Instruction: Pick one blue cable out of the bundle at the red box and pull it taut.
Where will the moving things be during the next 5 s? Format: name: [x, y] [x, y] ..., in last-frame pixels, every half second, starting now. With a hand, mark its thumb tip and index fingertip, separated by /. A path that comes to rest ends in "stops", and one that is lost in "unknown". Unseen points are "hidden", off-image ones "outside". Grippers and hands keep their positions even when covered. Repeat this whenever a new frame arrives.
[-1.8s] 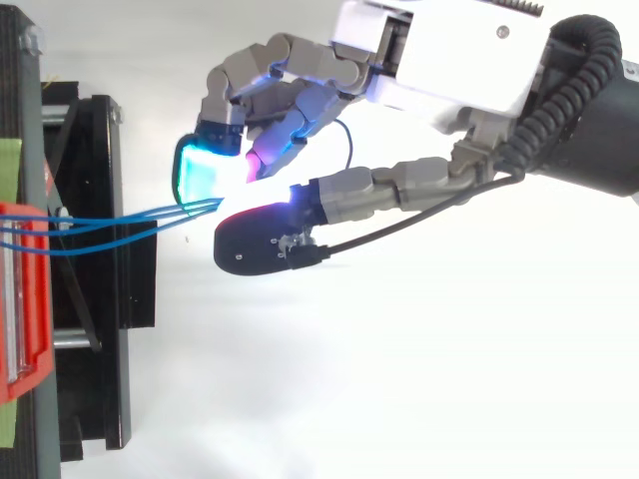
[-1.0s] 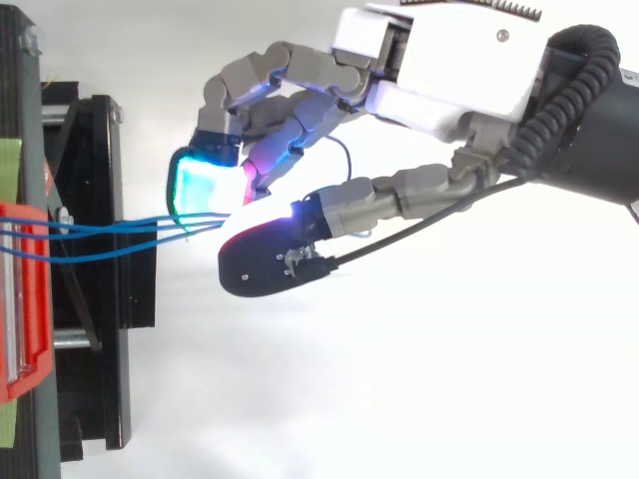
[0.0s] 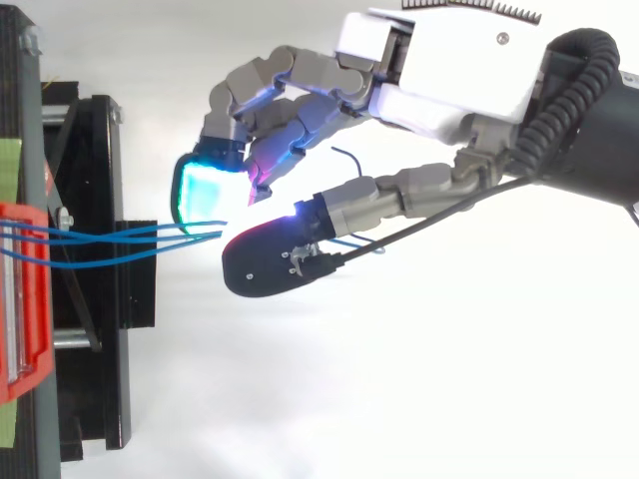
blue cable: [200, 224] [200, 229] [200, 237] [200, 237] [200, 237] [201, 242] [202, 244] [204, 250] stops
blue cable: [198, 236] [197, 242] [196, 250] [196, 252] [196, 251] [178, 293] [169, 306] [168, 312] stops
blue cable: [182, 244] [181, 251] [180, 257] [180, 259] [180, 259] [150, 290] [138, 293] [137, 291] [134, 298] stops
robot hand: [223, 256]/[205, 235] [228, 263]/[207, 236] [233, 268]/[209, 238] [232, 266]/[210, 237] [231, 263]/[210, 237] [232, 266]/[211, 239] [231, 266]/[211, 241] [233, 269]/[215, 250] [232, 271]/[216, 254] [225, 260]/[216, 255] [230, 280]/[217, 257]

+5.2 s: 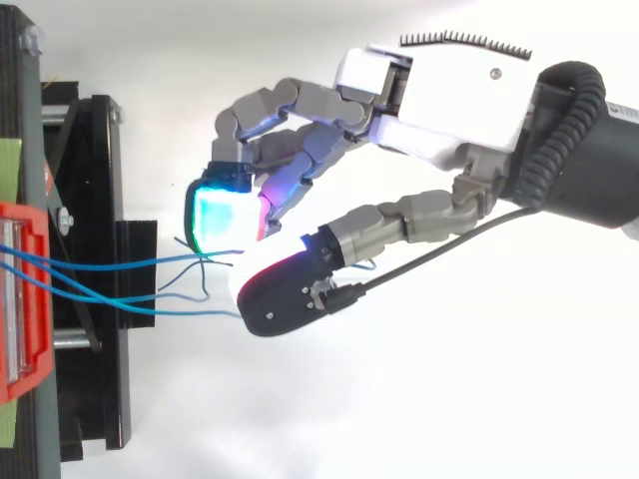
robot hand: [236, 296]/[218, 257] [242, 304]/[220, 258] [239, 297]/[220, 260] [234, 289]/[220, 260] [230, 282]/[219, 260] [234, 292]/[217, 261] [237, 299]/[215, 261] [230, 285]/[215, 263] [226, 278]/[217, 266] [228, 284]/[219, 270] [231, 288]/[222, 273]

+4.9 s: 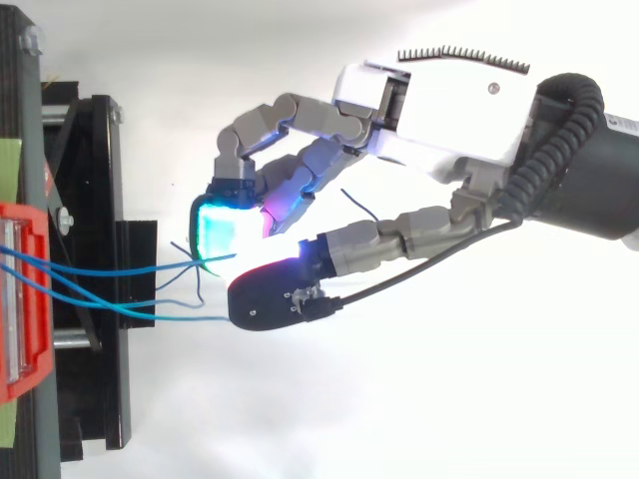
blue cable: [212, 259] [216, 258] [222, 248] [226, 237] stops
blue cable: [164, 318] [165, 310] [168, 294] [172, 280] stops
blue cable: [130, 305] [130, 305] [129, 310] [128, 319] stops
robot hand: [230, 288]/[221, 273] [242, 282]/[234, 270] [258, 266]/[254, 254] [268, 250]/[265, 234] stops

